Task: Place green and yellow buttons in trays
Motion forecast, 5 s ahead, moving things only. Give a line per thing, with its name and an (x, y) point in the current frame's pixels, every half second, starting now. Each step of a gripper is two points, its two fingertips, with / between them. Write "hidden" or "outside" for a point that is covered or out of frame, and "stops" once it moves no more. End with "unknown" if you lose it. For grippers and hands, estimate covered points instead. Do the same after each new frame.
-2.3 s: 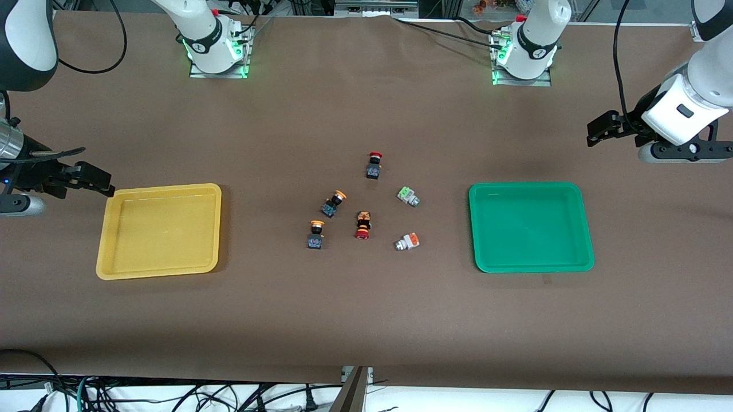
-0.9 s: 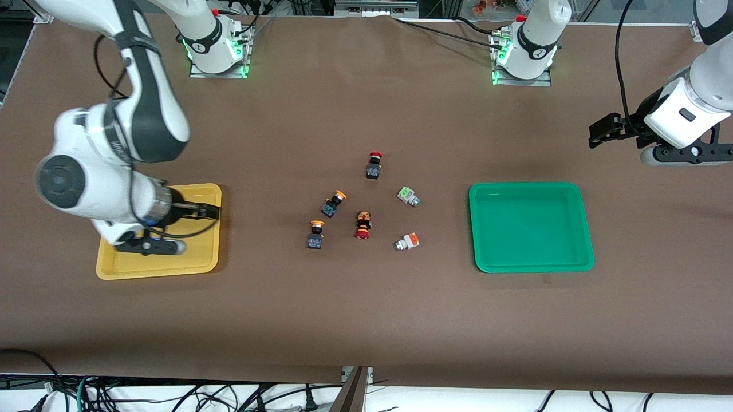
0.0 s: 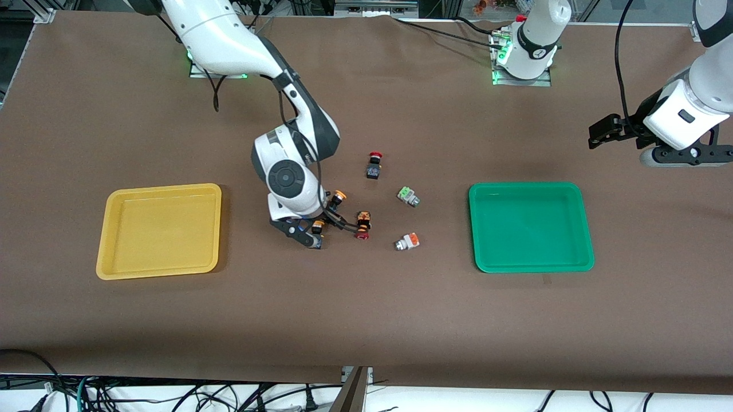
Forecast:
yellow-capped black push button: (333, 204) (326, 204) (318, 204) (268, 206) (172, 209) hidden (160, 227) stops
yellow-capped black push button: (316, 235) (314, 235) (313, 236) (312, 237) (312, 237) (312, 237) (312, 237) (312, 237) (312, 237) (312, 237) (294, 234)
green and white button: (409, 197) (409, 197) (409, 197) (409, 197) (409, 197) (409, 197) (409, 197) hidden hidden hidden (489, 212)
robot's left gripper: (592, 144)/(636, 144) (589, 145)/(633, 145) (589, 145)/(632, 145) (583, 152)/(624, 151) (500, 200)/(534, 195) (419, 190)/(448, 178) (402, 189)/(427, 173) (397, 197)/(420, 181) (404, 190)/(405, 190) (420, 197)/(420, 197) (512, 199)/(512, 199)
robot's right gripper: (311, 208)/(337, 224) (320, 202)/(345, 216) (326, 205)/(338, 212) (257, 210)/(271, 215) (149, 214)/(165, 216) (138, 223)/(153, 224) (160, 225)/(192, 226) (236, 226)/(268, 230) (281, 236)/(312, 240) (296, 241)/(324, 245) (304, 246)/(317, 247)

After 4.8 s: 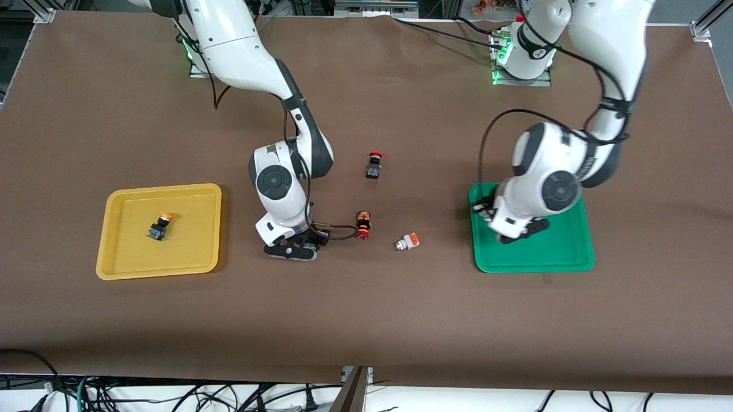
yellow-capped black push button: (312, 237) (258, 227) (204, 217) (187, 214) stops
green and white button: (489, 212) hidden hidden hidden (529, 208) stops
orange and white button: (408, 241) (408, 241) (408, 241) (408, 241) (408, 241) (408, 241) (408, 241) (417, 248) (441, 249) (470, 234) (498, 220)
robot's left gripper: (486, 202)/(486, 202) (526, 200)/(529, 199) (508, 212)/(536, 205) (440, 222)/(470, 221) (407, 220)/(433, 238) (399, 224)/(419, 247) (399, 225)/(418, 248) (409, 245)/(410, 245) (475, 254)/(475, 254) (509, 213)/(511, 214) (512, 205)/(542, 211)
robot's right gripper: (304, 245)/(318, 247) (289, 247)/(302, 248) (191, 229)/(205, 228) (171, 220)/(190, 218) (149, 223)/(182, 220) (118, 209)/(154, 209) (89, 151)/(129, 153) (60, 127)/(106, 130) (58, 132)/(104, 135) stops

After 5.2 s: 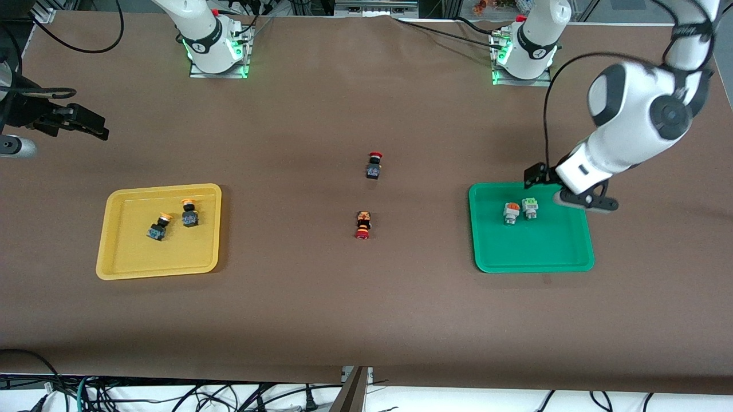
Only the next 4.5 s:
robot's left gripper: (526, 187)/(559, 193) (572, 133)/(612, 138) (600, 118)/(645, 122) (606, 127)/(651, 131) (612, 129)/(658, 132) (617, 131)/(664, 134) (613, 135)/(659, 138) stops

